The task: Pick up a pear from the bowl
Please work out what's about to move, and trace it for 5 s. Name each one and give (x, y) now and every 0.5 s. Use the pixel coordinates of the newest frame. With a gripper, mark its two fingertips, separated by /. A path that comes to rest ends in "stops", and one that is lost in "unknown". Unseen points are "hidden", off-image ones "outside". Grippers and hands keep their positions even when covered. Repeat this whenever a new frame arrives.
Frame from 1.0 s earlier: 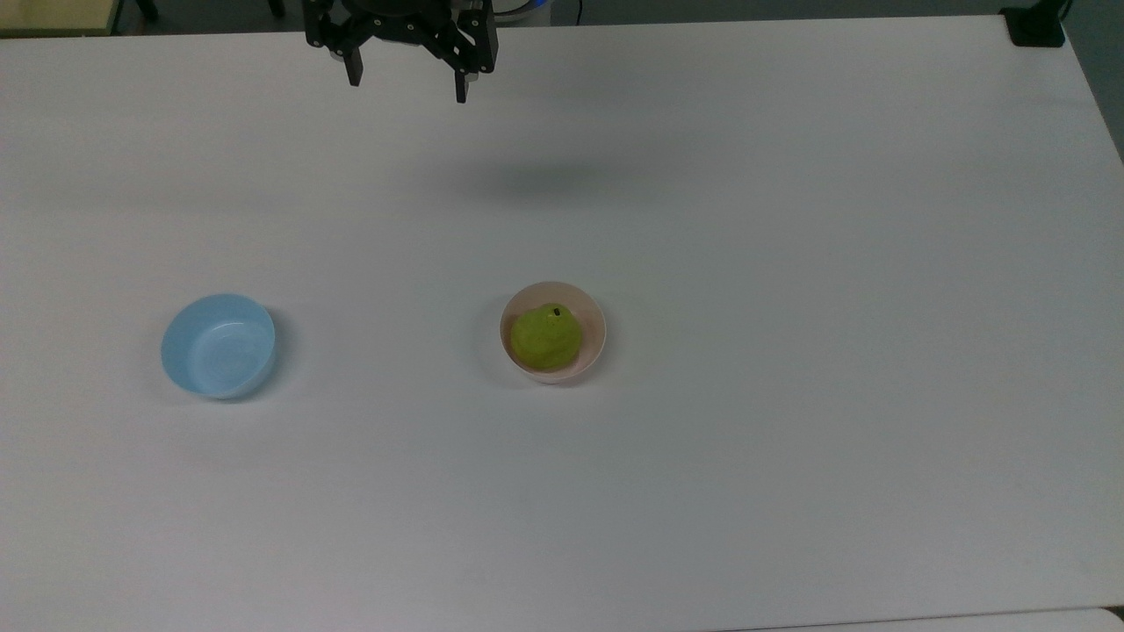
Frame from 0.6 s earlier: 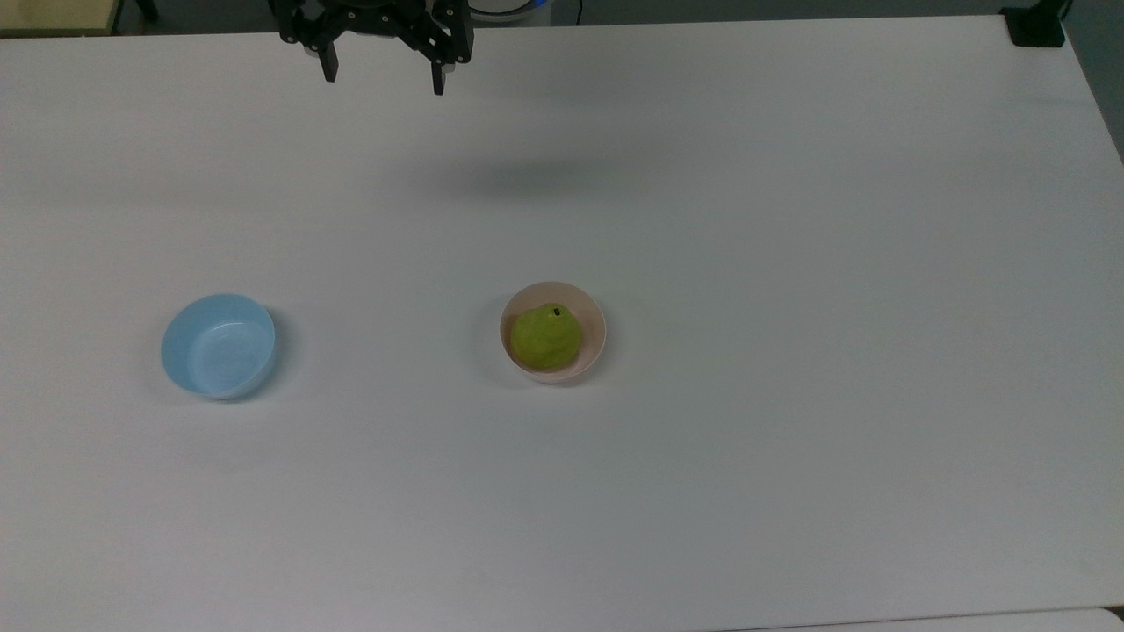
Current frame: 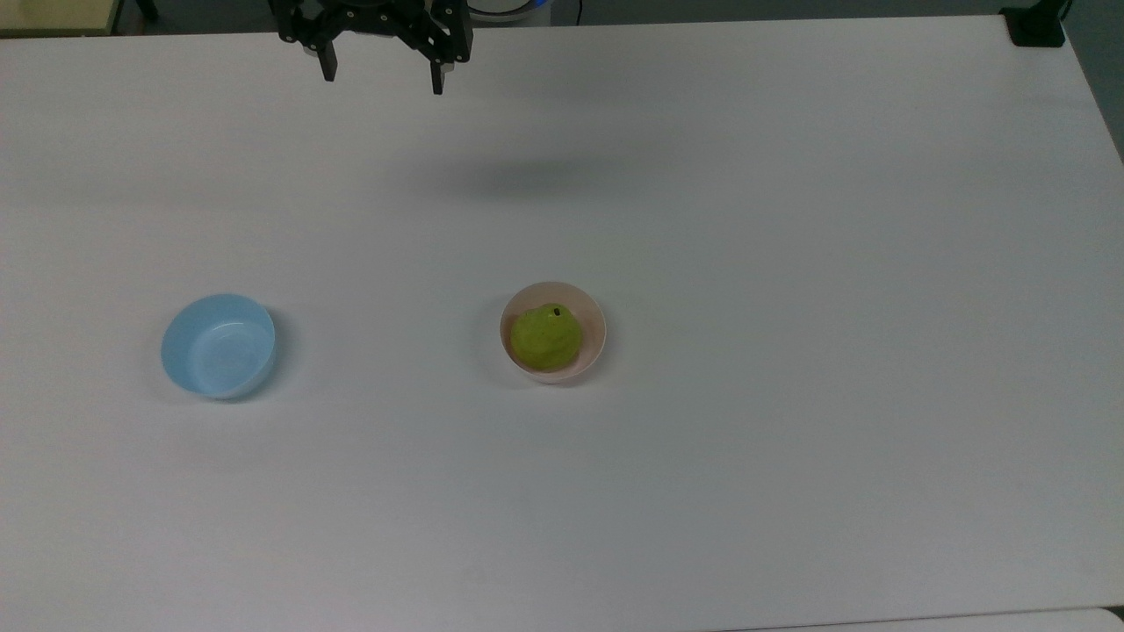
green pear: (546, 337) (546, 337) (546, 337) (546, 337) (546, 337) (543, 337) (545, 339) (550, 336) (544, 299) (501, 256) (394, 268)
gripper: (335, 77)/(432, 88) (367, 119)/(463, 126) (464, 248)/(551, 246) (505, 314)/(584, 308) (513, 326)/(590, 320) (512, 332)/(582, 326) (516, 335)/(578, 329) (521, 332)/(583, 326) (516, 298)/(582, 293) (479, 245)/(552, 243) (352, 261)/(425, 264)

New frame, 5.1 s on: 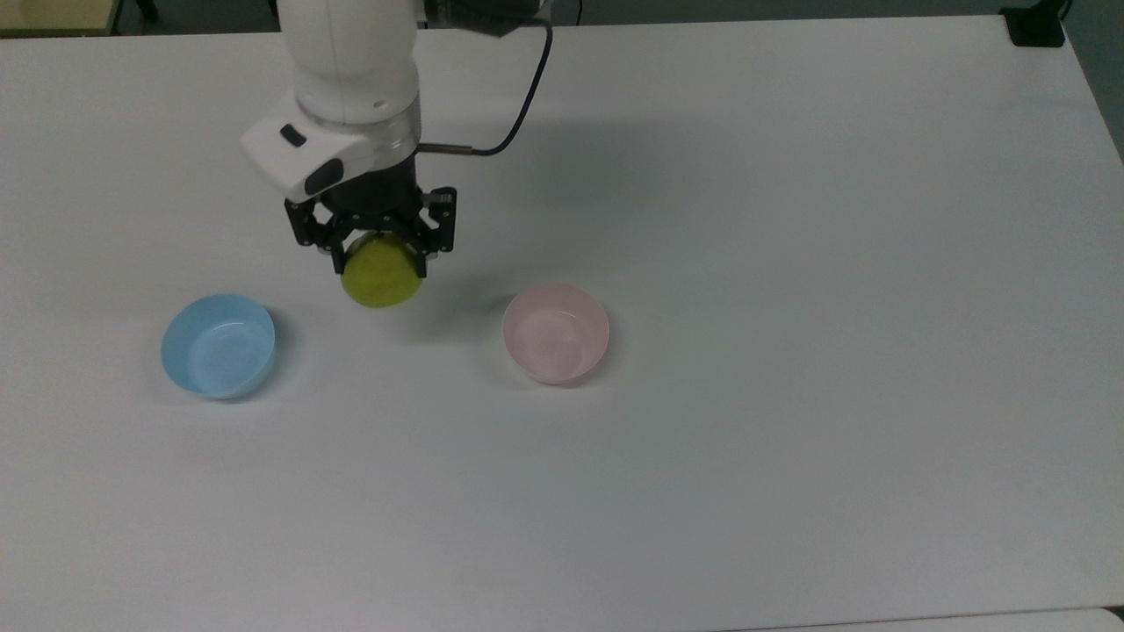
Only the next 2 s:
green pear: (381, 270) (386, 342) (397, 361) stops
gripper: (347, 266)/(420, 269) (354, 338)/(420, 339) (366, 353)/(431, 354) (347, 338)/(432, 339) (382, 174)/(478, 175)

